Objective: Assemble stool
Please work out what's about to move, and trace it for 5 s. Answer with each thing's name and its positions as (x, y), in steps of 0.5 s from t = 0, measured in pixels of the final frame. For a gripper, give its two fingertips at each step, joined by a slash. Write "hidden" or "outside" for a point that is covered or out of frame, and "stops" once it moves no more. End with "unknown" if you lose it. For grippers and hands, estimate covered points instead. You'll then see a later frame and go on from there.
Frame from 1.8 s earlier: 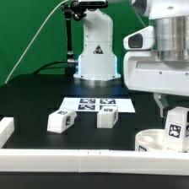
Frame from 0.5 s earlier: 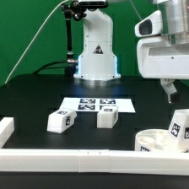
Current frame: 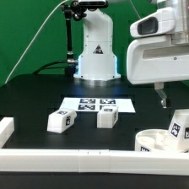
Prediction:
round white stool seat: (163, 144) (163, 144) (163, 144) (163, 144) (163, 144) (163, 144) (163, 144) (159, 144) (157, 143) (158, 143) (160, 143)
white tagged stool leg: (182, 131) (182, 131) (182, 131) (182, 131) (182, 131) (182, 130) (181, 130) (171, 131) (165, 131) (166, 131) (164, 132)
gripper: (173, 107)/outside (175, 110)/outside (181, 114)/outside (180, 115)/(187, 106) outside/(176, 109) (187, 120)/(171, 113) (183, 119)/(172, 114) (169, 120)/(164, 115) (157, 120)/(163, 115) (155, 119)/(169, 115) (156, 119)/(175, 117)

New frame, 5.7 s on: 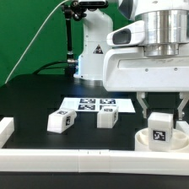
gripper: (153, 118)/(173, 119) (146, 118)/(178, 120) (124, 98)/(162, 98) (125, 99)/(163, 99) (96, 105)/(129, 105) (92, 107)/(124, 108) (87, 111)/(116, 113) (86, 113)/(115, 115) (89, 113)/(117, 115) (92, 112)/(120, 114) (94, 114)/(121, 116)

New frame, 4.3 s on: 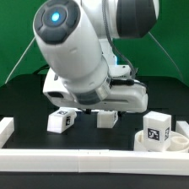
white tagged stool leg: (107, 117) (107, 117) (108, 117) (109, 115) (112, 105) (115, 97) (124, 88) (130, 89) (141, 89) (152, 88) (173, 95)
gripper: (91, 113)/(118, 114) (93, 114)/(120, 115) (94, 114)/(120, 116) (101, 115)/(114, 116) (104, 101)/(119, 101) (106, 97)/(121, 98) (118, 79)/(135, 78) (122, 79)/(139, 78) (129, 75)/(148, 73) (147, 78)/(166, 75) (169, 85)/(187, 82)

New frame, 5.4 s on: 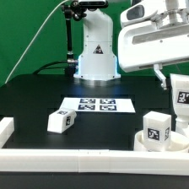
white tagged stool leg: (183, 101) (180, 110) (181, 114) (180, 116) (179, 119) (178, 122) stops
gripper: (172, 88)/outside (170, 99)/outside (171, 102)/outside (170, 105)/(187, 103) (169, 110)/(187, 108) (169, 112)/(187, 110) (163, 102)/outside (163, 89)/outside (158, 92)/outside (158, 93)/outside (161, 94)/outside

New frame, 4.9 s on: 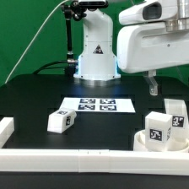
white tagged stool leg: (158, 132) (158, 132) (158, 132) (158, 132) (158, 132) (158, 131) (159, 131) (157, 131) (154, 131) stops
white tagged stool leg: (177, 122) (177, 122) (177, 122) (177, 122) (176, 121) (176, 120) (178, 120) (180, 121) (181, 123) (183, 123) (185, 124)
gripper: (160, 94)/outside (174, 96)/outside (179, 105)/(184, 96) (182, 113)/(182, 104) (181, 112)/(182, 106) (173, 111)/(184, 106) (170, 111)/(187, 107) (172, 111)/outside (176, 110)/outside (180, 109)/outside (173, 100)/outside

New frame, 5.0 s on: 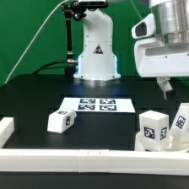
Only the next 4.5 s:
round white stool seat: (163, 144) (163, 144) (163, 144) (163, 144) (163, 144) (163, 144) (163, 144) (161, 144) (158, 144) (157, 144)
white tagged stool leg: (154, 131) (154, 131) (154, 131) (154, 131) (154, 131) (154, 131) (154, 131) (151, 130) (144, 129) (142, 129)
gripper: (173, 100)/outside (171, 102)/outside (172, 104)/outside (179, 109)/outside (181, 110)/outside outside/(182, 106) outside/(178, 109) outside/(179, 110) (182, 115)/(174, 111) (177, 115)/(176, 111)

